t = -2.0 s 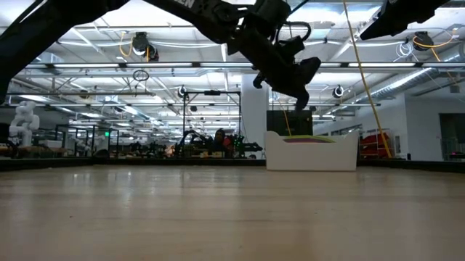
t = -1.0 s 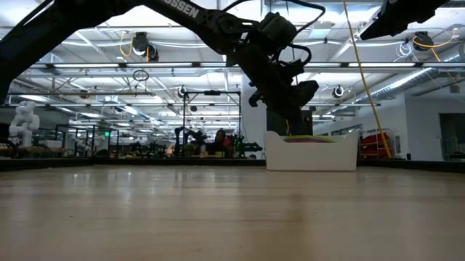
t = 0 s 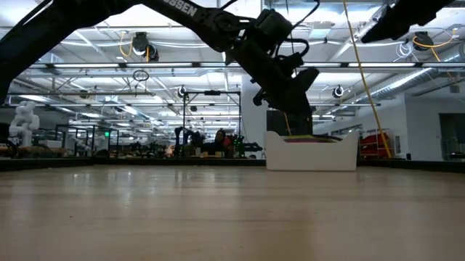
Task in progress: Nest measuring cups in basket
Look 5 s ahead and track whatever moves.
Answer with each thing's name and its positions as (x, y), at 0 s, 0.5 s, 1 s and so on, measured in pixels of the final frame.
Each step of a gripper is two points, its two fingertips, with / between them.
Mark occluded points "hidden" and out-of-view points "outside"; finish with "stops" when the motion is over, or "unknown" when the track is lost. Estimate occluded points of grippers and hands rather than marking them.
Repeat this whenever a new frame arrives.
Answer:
robot's left gripper: (302, 114)/(310, 112) (286, 86)/(293, 84) (256, 77)/(259, 75) (232, 73)/(234, 71) (229, 72)/(231, 71) (212, 84)/(213, 83) (200, 81)/(201, 79) (198, 83)/(199, 82) (197, 84)/(198, 83) (166, 72)/(166, 71) (144, 68)/(144, 67)
robot's right gripper: (367, 36)/(362, 40) (341, 105)/(340, 105) (326, 140)/(326, 140) (323, 142)/(323, 142) (317, 125)/(317, 125) (313, 88)/(313, 88) (333, 98)/(333, 98) (361, 110)/(361, 110) (377, 90)/(377, 90) (384, 64)/(384, 64) (380, 63)/(380, 63)

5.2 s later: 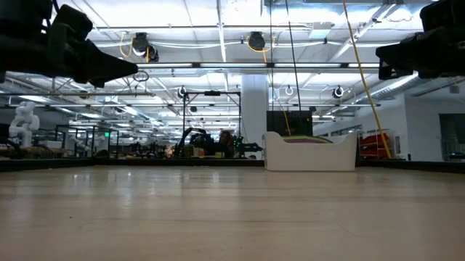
robot's left gripper: (139, 69)/(138, 67) (132, 62)/(131, 60) (117, 39)/(115, 37) (114, 58)/(111, 56) stops
robot's right gripper: (380, 63)/(380, 63) (379, 47)/(379, 47) stops

